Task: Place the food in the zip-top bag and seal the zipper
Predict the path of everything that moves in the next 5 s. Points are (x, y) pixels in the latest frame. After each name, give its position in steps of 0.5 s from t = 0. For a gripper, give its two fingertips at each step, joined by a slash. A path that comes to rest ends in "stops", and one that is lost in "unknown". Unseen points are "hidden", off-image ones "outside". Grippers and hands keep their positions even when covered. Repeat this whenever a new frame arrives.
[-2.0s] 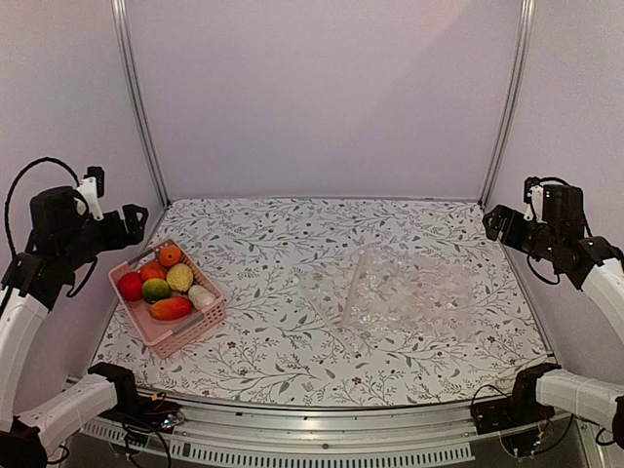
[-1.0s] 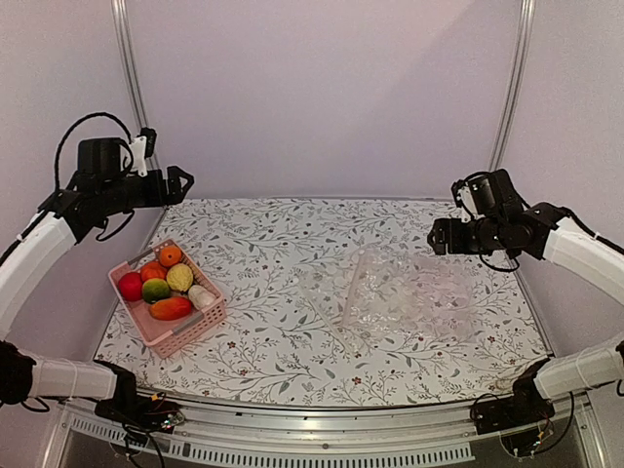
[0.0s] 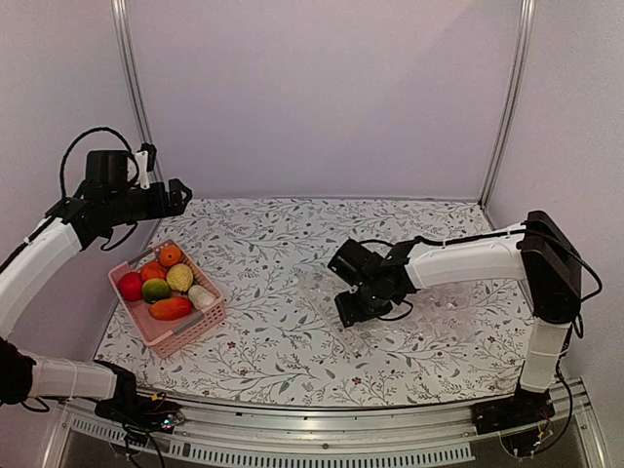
clear zip-top bag with pink zipper: (411, 293) (412, 293) (413, 292) (436, 284) (451, 275) (438, 255) (368, 263) (338, 272) (328, 275) stops
clear plastic bag with pale dots: (366, 297) (366, 297) (368, 296) (389, 289) (399, 285) stops
robot's left gripper: (157, 200)/(191, 194) (159, 201)/(192, 196) (159, 202)/(192, 196) (159, 202)/(192, 196) (159, 203)/(193, 198) (191, 222)/(220, 212) (236, 240)/(258, 222) (250, 238)/(269, 217) (250, 238)/(260, 226) (251, 238)/(256, 233) (253, 234)/(253, 234)
robot's right gripper: (342, 317)/(364, 311) (340, 322)/(361, 315) (351, 319)/(362, 316) (376, 311)/(378, 311) (401, 295)/(401, 295) (392, 270)/(392, 270) (328, 280)/(328, 280) (295, 293)/(295, 293) (289, 304)/(289, 304) stops

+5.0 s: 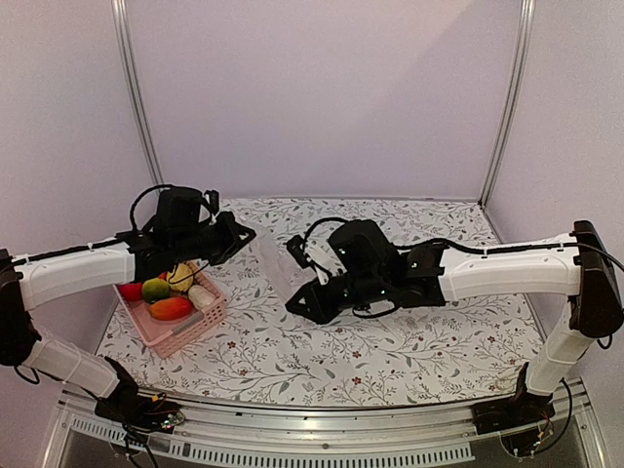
clear zip-top bag with pink zipper: (323, 276) (308, 272) (311, 290) (314, 312) (315, 314) (316, 314) (321, 315) stops
robot's left gripper: (253, 234)/(253, 234) (267, 213)/(267, 213) (288, 242)/(288, 242) (291, 267)/(291, 267) (292, 270)/(292, 270) (292, 271)/(292, 271) (292, 270)/(292, 270) (295, 247)/(295, 266) (299, 232)/(300, 245) (304, 241)/(303, 248) (303, 244)/(303, 245)
robot's right gripper: (287, 308)/(292, 306) (310, 275)/(330, 263) (347, 233)/(364, 224) (323, 243)/(333, 232) (312, 258)/(317, 250) (308, 263)/(310, 259) (306, 258)/(307, 257) stops

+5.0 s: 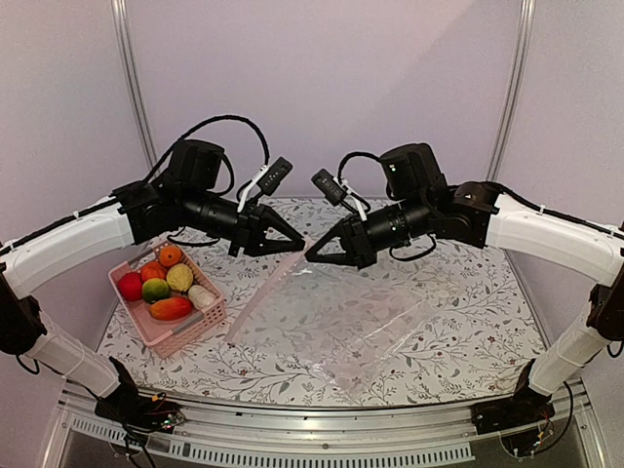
clear zip-top bag with pink zipper: (326, 315) (327, 314) (330, 311) (329, 311) (329, 308) (329, 306) (329, 303) (331, 299) (334, 297) (342, 288) (346, 282)
robot's right gripper: (308, 258)/(308, 258) (308, 256)/(308, 256) (311, 251)/(311, 251) (312, 249)/(312, 249) (314, 245)/(314, 245) (317, 242)/(317, 242) (322, 235)/(322, 235) (328, 228)/(328, 228) (333, 223)/(333, 223) (344, 211)/(344, 211) (349, 207)/(349, 207)

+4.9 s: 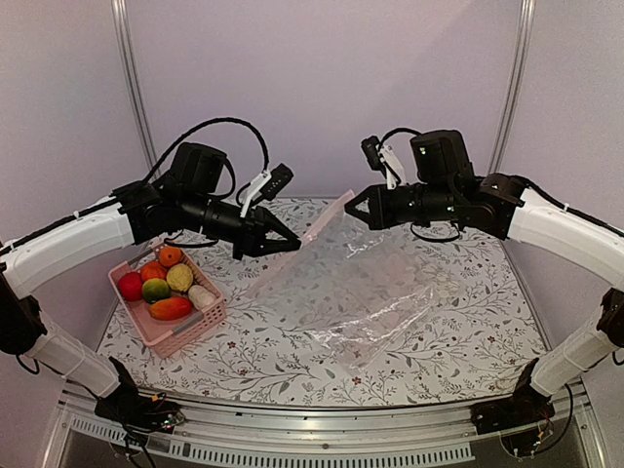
clear zip-top bag with pink zipper: (345, 284) (352, 270) (362, 264) (368, 259) (374, 253) (377, 251) (377, 256) (377, 260) (376, 263) stops
robot's left gripper: (298, 244)/(299, 245) (298, 244)/(299, 245) (298, 245)/(298, 246) (296, 246)/(297, 248) (296, 248)/(296, 249) (292, 251)/(293, 253) (291, 254)/(291, 255) (285, 229)/(294, 251) (301, 220)/(310, 232) (311, 237)/(317, 246) (314, 245)/(319, 252)
robot's right gripper: (348, 208)/(348, 208) (357, 200)/(357, 200) (367, 194)/(367, 194) (378, 185)/(378, 185) (383, 181)/(383, 181) (389, 179)/(389, 179) (389, 179)/(389, 179) (378, 196)/(378, 196) (376, 209)/(376, 209) (374, 212)/(374, 212) (373, 213)/(373, 213)

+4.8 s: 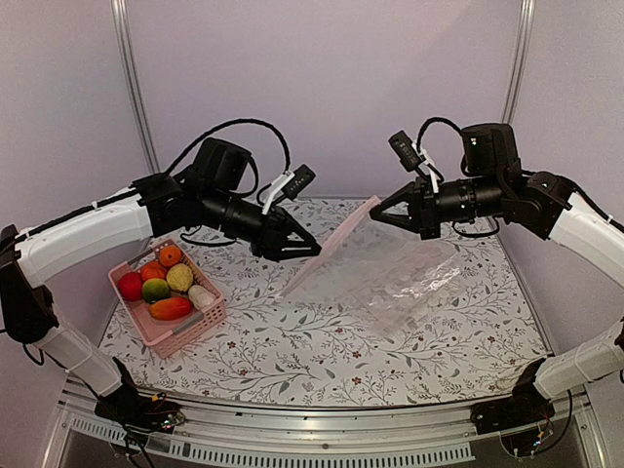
clear zip-top bag with pink zipper: (375, 266) (374, 266) (360, 270) (334, 251) (301, 225) (296, 242) (303, 246) (307, 248) (306, 246) (309, 242) (320, 238)
robot's left gripper: (314, 244)/(319, 251) (317, 250)/(320, 256) (319, 256)/(319, 256) (291, 225)/(291, 225) (272, 217)/(272, 217) (278, 225)/(278, 225) (282, 228)/(282, 228) (284, 230)/(284, 230) (285, 231)/(285, 231) (273, 229)/(273, 229) (264, 226)/(264, 226)
robot's right gripper: (373, 214)/(373, 214) (370, 213)/(370, 213) (368, 214)/(368, 213) (375, 188)/(397, 179) (333, 196)/(361, 197) (298, 207)/(320, 210) (288, 220)/(302, 222) (290, 221)/(301, 223) (294, 228)/(301, 229) (306, 227)/(306, 227) (316, 211)/(316, 211)

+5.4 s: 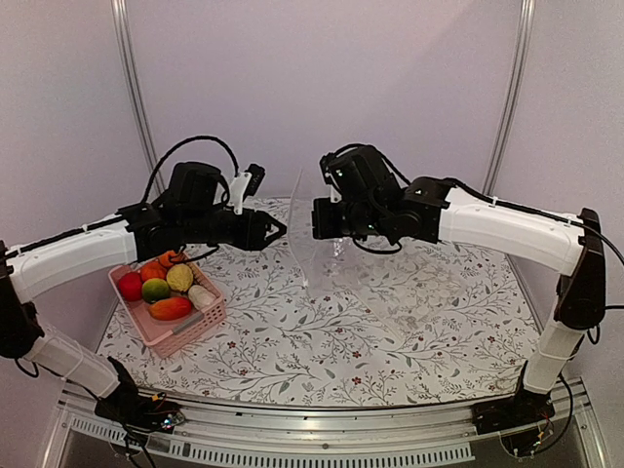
clear zip-top bag with pink zipper: (327, 240) (329, 242) (329, 245) (327, 248) (325, 249) (324, 250) (324, 256) (325, 261) (326, 258) stops
robot's left gripper: (271, 228)/(284, 231) (277, 205)/(288, 208) (304, 215)/(313, 216) (300, 221)/(310, 221) (288, 237)/(298, 238) (289, 236)/(299, 236) (297, 232)/(307, 232) (284, 255)/(294, 256) (270, 258)/(281, 263) (285, 240)/(306, 249) (259, 234)/(281, 240)
robot's right gripper: (315, 217)/(315, 217) (312, 229)/(312, 229) (317, 230)/(317, 230) (312, 231)/(312, 231) (306, 228)/(306, 228) (298, 233)/(298, 233) (300, 233)/(300, 233) (302, 236)/(302, 236) (309, 235)/(309, 235) (311, 240)/(311, 240) (311, 242)/(311, 242)

